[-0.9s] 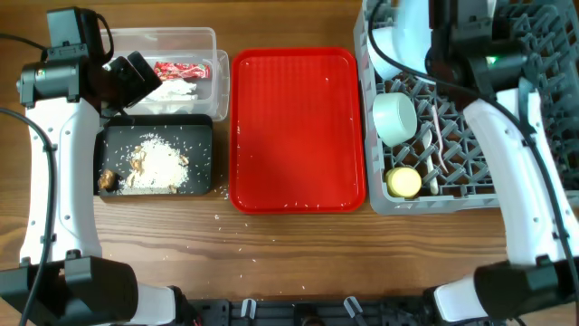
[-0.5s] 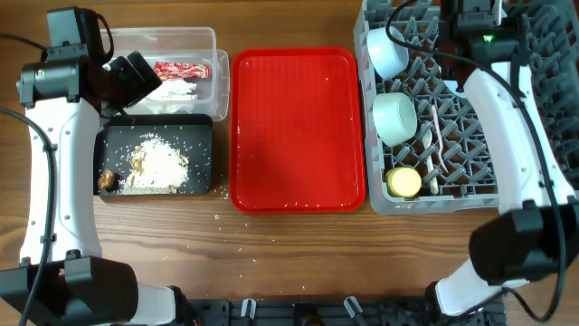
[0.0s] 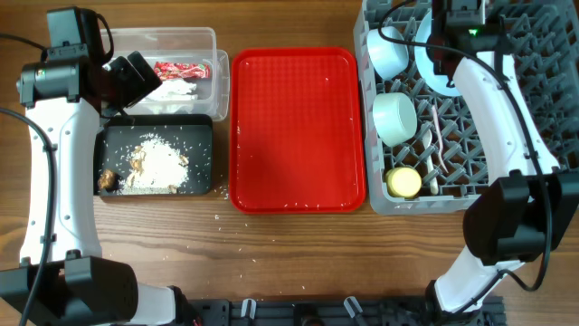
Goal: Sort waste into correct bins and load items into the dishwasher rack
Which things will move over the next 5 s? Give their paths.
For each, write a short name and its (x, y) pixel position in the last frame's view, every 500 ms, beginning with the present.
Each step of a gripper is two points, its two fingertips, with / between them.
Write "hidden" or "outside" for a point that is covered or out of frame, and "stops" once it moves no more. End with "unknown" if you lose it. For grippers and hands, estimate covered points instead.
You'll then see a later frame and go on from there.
light blue plate: (443, 53) (437, 66) (418, 77) stops
robot's left gripper: (106, 107)/(148, 79) (106, 108)/(148, 79) (106, 108)/(148, 79) (106, 108)/(148, 79) (106, 107)/(148, 79) (106, 107)/(148, 79) (106, 107)/(148, 79) (145, 60)/(193, 55) (167, 168)/(213, 175) (160, 170)/(208, 178) (158, 170)/(207, 177)
robot's right gripper: (493, 38)/(494, 38) (481, 40)/(496, 35) (446, 28)/(503, 16) (412, 137)/(477, 103) (449, 115)/(516, 107) (404, 168)/(451, 160) stops

